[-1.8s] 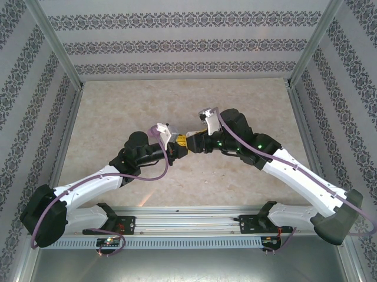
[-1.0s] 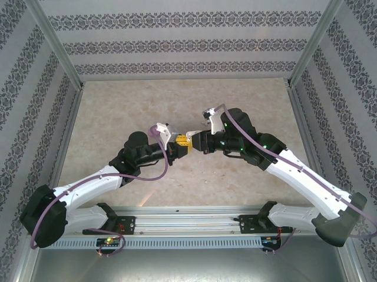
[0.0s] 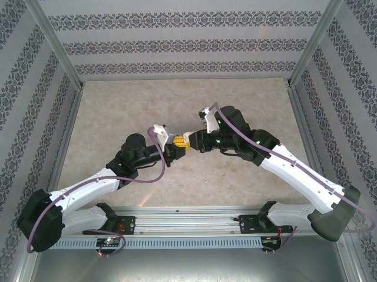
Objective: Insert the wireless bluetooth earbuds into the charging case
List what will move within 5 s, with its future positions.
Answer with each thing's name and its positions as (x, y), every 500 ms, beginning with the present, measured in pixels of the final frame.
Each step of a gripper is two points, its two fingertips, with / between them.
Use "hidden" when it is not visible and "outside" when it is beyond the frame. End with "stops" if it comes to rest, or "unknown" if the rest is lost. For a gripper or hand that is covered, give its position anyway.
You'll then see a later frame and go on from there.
white charging case: (189, 139) (187, 142) (185, 144) (185, 145) (186, 146) (187, 143) (182, 140) (175, 145) (170, 150) (169, 154) (169, 155)
white earbud: (187, 140) (185, 142) (182, 145) (183, 146) (184, 146) (185, 144) (180, 141) (172, 146) (168, 151) (166, 155) (167, 156)
white earbud: (206, 123) hidden hidden hidden (206, 126) (209, 147) (200, 160) hidden hidden hidden hidden
robot's left gripper: (188, 141)/(190, 144) (185, 144)/(187, 147) (180, 147)/(182, 149) (181, 149)/(182, 151) (182, 148)/(184, 150) (183, 145)/(185, 147) (178, 143)/(180, 145) (172, 148)/(174, 150) (166, 155)/(168, 157) stops
robot's right gripper: (188, 140)/(191, 139) (201, 126)/(205, 125) (207, 124)/(214, 126) (202, 118)/(210, 118) (204, 123)/(207, 123) (206, 144)/(209, 144) (194, 159)/(201, 158) (185, 161)/(193, 159) (180, 171)/(185, 169) (186, 170)/(191, 169) (191, 156)/(196, 155)

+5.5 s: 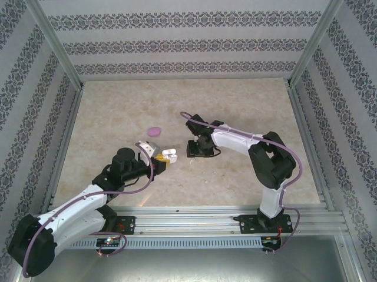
white earbud: (191, 161) (195, 162) (198, 161) (215, 163) (211, 165) (206, 166) (206, 166) (208, 167) (221, 163) hidden hidden
robot's right gripper: (191, 155)/(199, 156) (189, 160)/(194, 161) (197, 158)/(199, 158) (217, 163)/(221, 161) (206, 165)/(213, 163) (200, 163)/(206, 163) (204, 162)/(211, 163) (207, 164)/(209, 164) (219, 160)/(220, 160) (221, 162)/(227, 159) (208, 166)/(214, 165)

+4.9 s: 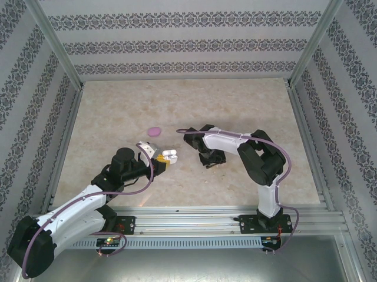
white charging case: (170, 156) (169, 156) (169, 156) (169, 156) (169, 156) (169, 156) (170, 158) (174, 159) (182, 163) (184, 163) (189, 159)
white earbud: (167, 157) (167, 157) (167, 157) (167, 157) (167, 157) (167, 157) (168, 158) (172, 159) (179, 163) (182, 163) (187, 159)
white earbud: hidden hidden hidden (201, 167) (207, 167) (212, 167) (215, 169) (215, 170) hidden hidden hidden
robot's left gripper: (166, 159)/(168, 161) (166, 159)/(168, 161) (166, 159)/(168, 161) (166, 159)/(168, 161) (166, 159)/(167, 161) (166, 159)/(168, 161) (167, 160)/(168, 162) (170, 160)/(172, 162) (179, 165)/(180, 168) (180, 165)/(181, 168) (184, 161)/(186, 163)
robot's right gripper: (214, 165)/(221, 163) (206, 167)/(208, 166) (202, 164)/(209, 166) (199, 163)/(205, 165) (201, 163)/(205, 164) (210, 163)/(212, 164) (220, 167)/(223, 169) (212, 163)/(220, 162) (209, 169)/(217, 165) (212, 169)/(216, 167) (210, 160)/(213, 159)

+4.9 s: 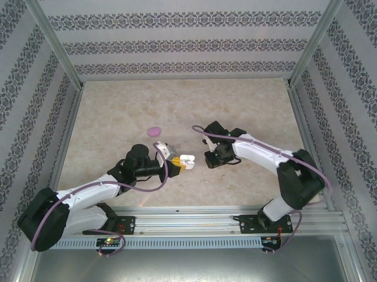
white charging case: (187, 162) (198, 150) (199, 147) (200, 145) (201, 144) (201, 143) (203, 144) (207, 146) (209, 144) (206, 141) (204, 141)
white earbud: (185, 162) (195, 150) (196, 147) (198, 145) (198, 145) (198, 143) (200, 144) (204, 146) (205, 145) (202, 141) (201, 140)
white earbud: hidden hidden hidden (204, 145) (204, 145) hidden hidden (211, 146) (213, 145) (210, 142) (208, 142)
robot's left gripper: (183, 163)/(184, 166) (194, 152)/(195, 155) (197, 148)/(198, 151) (197, 147)/(198, 150) (198, 145)/(199, 148) (198, 145)/(199, 147) (199, 144)/(200, 147) (203, 148)/(204, 151) (205, 145)/(206, 148) (202, 142)/(203, 145) (200, 140)/(200, 142)
robot's right gripper: (211, 165)/(214, 164) (214, 142)/(217, 141) (207, 139)/(210, 139) (206, 140)/(209, 139) (205, 142)/(208, 142) (201, 142)/(209, 141) (206, 132)/(217, 132) (217, 134)/(224, 138) (206, 134)/(210, 138) (202, 133)/(207, 136) (203, 134)/(208, 135)

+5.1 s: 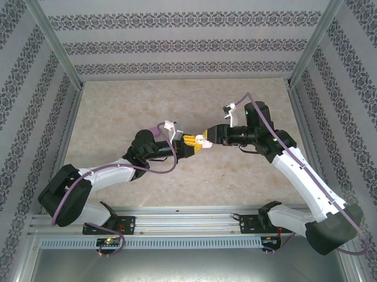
white charging case: (204, 141) (201, 141) (198, 139) (185, 141) (178, 151) (175, 158) stops
robot's left gripper: (199, 141)/(200, 144) (199, 143)/(199, 145) (195, 139)/(196, 141) (181, 139)/(183, 139) (173, 156)/(176, 156) (161, 152)/(172, 154) (127, 119)/(149, 125) (113, 133)/(134, 136) (115, 134)/(135, 136) (112, 128)/(132, 129) (113, 129)/(133, 130)
robot's right gripper: (203, 136)/(208, 136) (206, 144)/(213, 143) (209, 145)/(218, 143) (209, 144)/(219, 143) (216, 141)/(226, 143) (230, 136)/(243, 139) (250, 135)/(272, 139) (256, 144)/(278, 148) (256, 138)/(277, 142) (248, 128)/(268, 130) (246, 128)/(266, 129)

